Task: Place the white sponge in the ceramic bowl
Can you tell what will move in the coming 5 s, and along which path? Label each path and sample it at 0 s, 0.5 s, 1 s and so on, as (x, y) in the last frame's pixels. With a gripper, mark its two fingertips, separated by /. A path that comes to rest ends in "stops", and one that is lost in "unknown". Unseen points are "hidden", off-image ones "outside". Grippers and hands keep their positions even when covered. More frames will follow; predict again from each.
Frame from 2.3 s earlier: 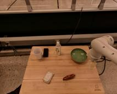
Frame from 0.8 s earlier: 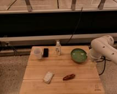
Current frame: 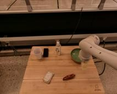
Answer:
robot's right gripper: (83, 69)/(79, 56) (78, 69)/(73, 57) (74, 70)/(67, 58) (71, 71)/(63, 60) (66, 71)/(57, 62) (63, 72)/(53, 64) (61, 74)/(50, 67) (58, 76)/(47, 71) (57, 77)/(46, 73) (56, 78)/(45, 74) (56, 78)/(44, 75)

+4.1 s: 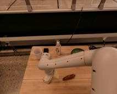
white sponge: (48, 77) (48, 77) (48, 77) (48, 77) (49, 77) (50, 78) (52, 77) (53, 74) (54, 72) (55, 70) (57, 66)
robot's right gripper: (57, 77)/(45, 73) (56, 78)/(44, 74) (56, 78)/(44, 75) (56, 79)/(44, 75) (55, 79)/(43, 76) (53, 79)/(46, 77) (52, 76)/(49, 75) (52, 73)/(52, 73) (54, 71)/(53, 70) (55, 69)/(54, 68) (56, 66)/(56, 65)

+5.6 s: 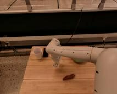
white sponge: (57, 63) (61, 61) (65, 58) (70, 57) (72, 56) (75, 55) (76, 55) (77, 54) (77, 54) (77, 54) (78, 56)
robot's right gripper: (56, 62)/(56, 62) (61, 60)/(60, 60) (65, 58)/(64, 57) (69, 56)/(68, 56) (72, 55)/(71, 55) (75, 55)/(74, 55) (76, 54)/(75, 54) (77, 55)/(74, 53) (79, 55)/(74, 52) (80, 56)/(73, 51) (81, 56)/(72, 50)

